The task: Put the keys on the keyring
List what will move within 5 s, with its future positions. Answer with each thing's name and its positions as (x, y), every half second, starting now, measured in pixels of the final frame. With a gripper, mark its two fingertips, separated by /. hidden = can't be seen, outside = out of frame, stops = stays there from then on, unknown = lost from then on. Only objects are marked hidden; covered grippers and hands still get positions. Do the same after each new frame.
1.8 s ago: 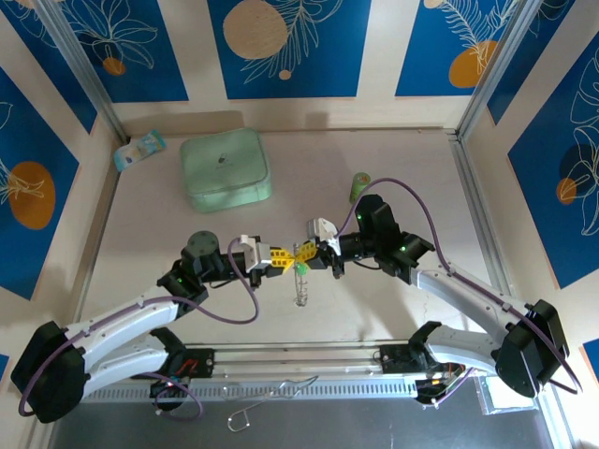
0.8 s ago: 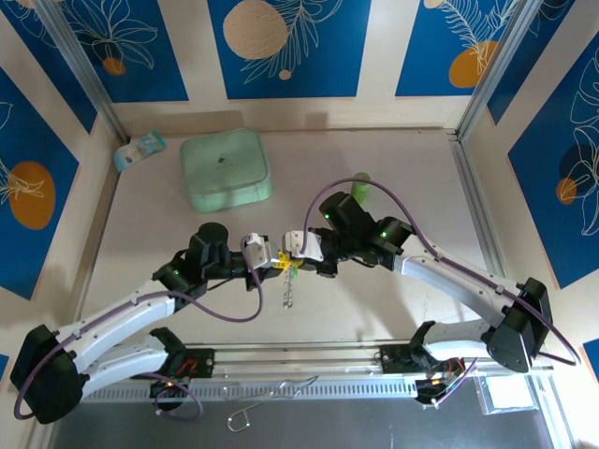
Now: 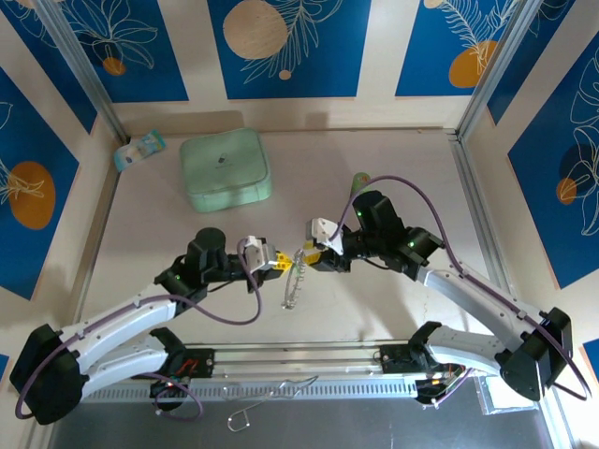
metal disc with keyrings: (295, 279) (296, 278) (297, 276) (288, 274) (286, 272) (291, 271) (291, 270) (289, 270) (287, 269) (252, 273) (267, 277)
green-tagged key: (302, 266) (299, 267) (298, 268) (296, 267) (295, 263) (298, 257) (299, 255) (294, 253) (282, 253) (264, 252) hidden
robot's left gripper: (291, 263)/(291, 264) (292, 262)/(292, 262) (294, 260)/(294, 261) (292, 258)/(292, 258) (291, 253)/(291, 254) (291, 254)/(291, 254) (289, 256)/(289, 256) (288, 257)/(289, 259) (246, 218)/(265, 236) (190, 212)/(217, 215) (193, 218)/(220, 221)
robot's right gripper: (304, 260)/(305, 248) (301, 263)/(301, 257) (298, 263)/(298, 262) (304, 276)/(305, 264) (295, 272)/(297, 259) (297, 260)/(297, 260) (301, 256)/(301, 255) (303, 256)/(303, 255) (305, 255)/(305, 255) (260, 253)/(260, 253) (305, 263)/(305, 262)

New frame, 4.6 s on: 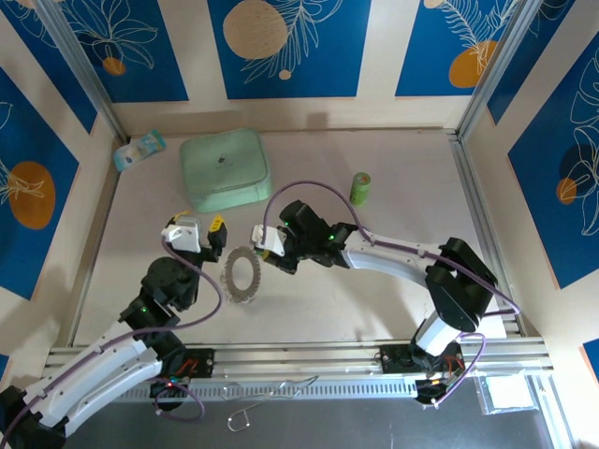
metal disc with keyrings: (241, 275) (273, 277) (275, 277) stops
green-tagged key: (259, 252) hidden hidden hidden (317, 269) stops
robot's left gripper: (191, 213)/(218, 216) (194, 219)/(220, 221) (200, 222)/(226, 225) (217, 220)/(242, 226) (252, 244)/(266, 248) (286, 264)/(294, 266) (291, 268)/(299, 269) (297, 265)/(301, 266) (301, 265)/(305, 265) (303, 268)/(304, 268) (297, 256)/(297, 256)
robot's right gripper: (266, 255)/(266, 254) (312, 265)/(312, 264) (330, 271)/(331, 262) (320, 258)/(325, 250) (328, 238)/(335, 237) (327, 246)/(333, 245) (327, 247)/(333, 246) (327, 247)/(333, 246) (327, 247)/(333, 246) (327, 247)/(333, 246) (332, 239)/(338, 238)

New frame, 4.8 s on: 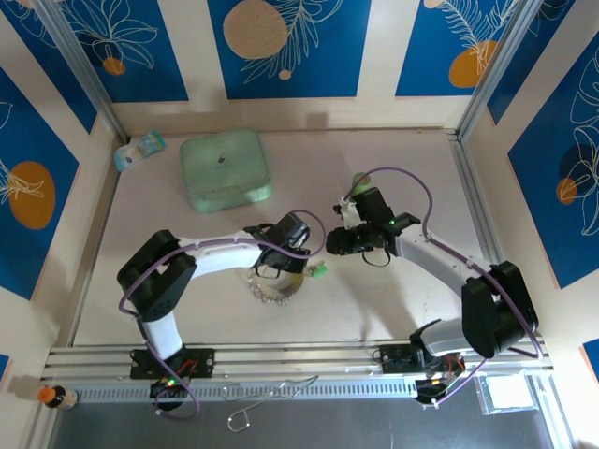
metal disc with keyrings: (275, 277) (285, 277) (295, 278) (304, 278) (298, 278) (291, 279) (294, 276) (298, 280) (301, 272) (284, 259) (283, 248)
green-tagged key: (317, 269) (313, 272) (309, 274) (305, 276) (302, 278) (299, 280) (301, 279) (299, 284) (304, 267) hidden hidden
robot's left gripper: (301, 265)/(301, 265) (292, 257)/(293, 257) (294, 263)/(294, 263) (295, 267)/(295, 267) (295, 265)/(295, 265) (295, 263)/(296, 264) (295, 265)/(296, 266) (298, 272)/(298, 272) (296, 248)/(296, 248) (288, 240)/(289, 240) (294, 246)/(295, 246)
robot's right gripper: (328, 246)/(335, 244) (334, 231)/(340, 230) (311, 265)/(313, 258) (306, 281)/(307, 272) (302, 280)/(304, 268) (301, 287)/(302, 273) (306, 280)/(306, 274) (304, 279)/(306, 270) (308, 274)/(310, 264) (287, 273)/(289, 264) (298, 261)/(303, 252)

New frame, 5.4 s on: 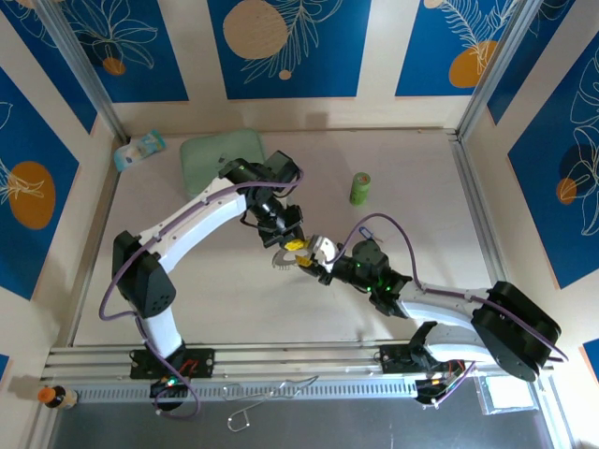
metal disc with keyrings: (296, 254) (300, 255) (304, 256) (306, 257) (307, 258) (307, 259) (306, 259) (306, 259) (307, 259) (305, 264) (304, 267)
robot's left gripper: (300, 248)/(300, 248) (304, 250)/(305, 250) (305, 250)/(305, 249) (303, 249)/(304, 249) (303, 249)/(304, 248) (304, 248)/(304, 248) (303, 249)/(304, 248) (302, 247)/(305, 245) (252, 215)/(272, 209) (277, 240)/(284, 263) (293, 251)/(291, 276)
robot's right gripper: (298, 255)/(302, 246) (302, 253)/(306, 244) (305, 249)/(308, 243) (307, 250)/(310, 244) (308, 249)/(310, 246) (308, 249)/(311, 244) (306, 250)/(309, 244) (307, 246)/(308, 246) (314, 244)/(315, 244) (310, 250)/(311, 250) (308, 251)/(308, 250)

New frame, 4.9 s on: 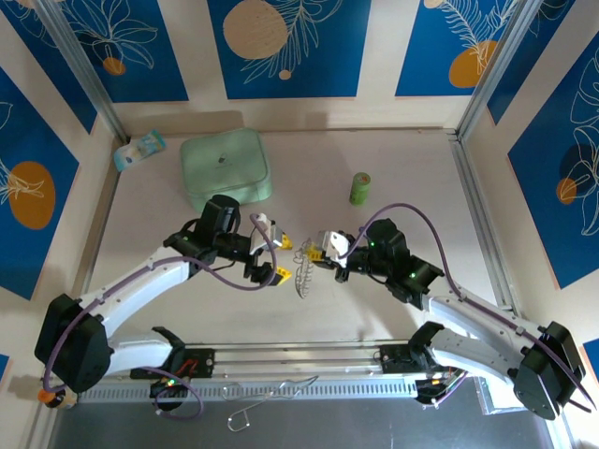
metal disc with keyrings: (304, 268) (305, 267) (302, 267) (301, 272) (297, 275) (296, 274) (297, 272) (292, 268) (289, 265) stops
robot's left gripper: (292, 249)/(291, 274) (298, 260)/(295, 281) (293, 259)/(292, 278) (296, 248)/(297, 261) (295, 255)/(295, 261) (293, 261)/(293, 261) (294, 258)/(294, 258) (290, 256)/(290, 256) (287, 248)/(287, 249) stops
robot's right gripper: (308, 252)/(309, 251) (309, 250)/(309, 249) (310, 250)/(310, 249) (305, 258)/(305, 257) (301, 260)/(301, 259) (303, 261)/(304, 250) (305, 264)/(306, 256) (309, 249)/(312, 241) (357, 229)/(366, 229) (372, 229)/(381, 232) (370, 236)/(377, 238)

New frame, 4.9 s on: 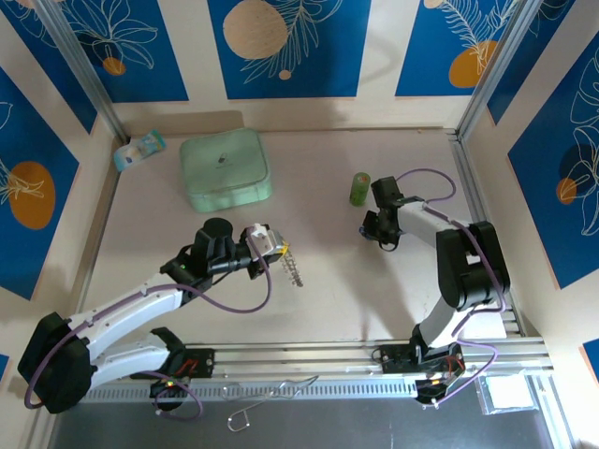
blue-tagged key: (370, 235) (370, 235) (370, 235) (370, 235) hidden hidden (302, 274) (300, 268) (296, 261) (300, 253) (304, 256)
robot's left gripper: (286, 246)/(286, 247) (286, 246)/(286, 246) (286, 246)/(286, 246) (286, 245)/(286, 246) (286, 243)/(286, 244) (277, 232)/(277, 232) (279, 241)/(280, 241) (285, 251)/(285, 251) (288, 249)/(288, 250) (289, 248)/(289, 249) (291, 256)/(291, 256)
robot's right gripper: (370, 234)/(377, 237) (370, 236)/(375, 237) (373, 236)/(377, 237) (373, 236)/(376, 237) (372, 227)/(372, 227) (340, 225)/(341, 224) (306, 266)/(306, 266) (302, 265)/(302, 264) (297, 255)/(297, 254) (304, 249)/(304, 248) (305, 252)/(305, 252)

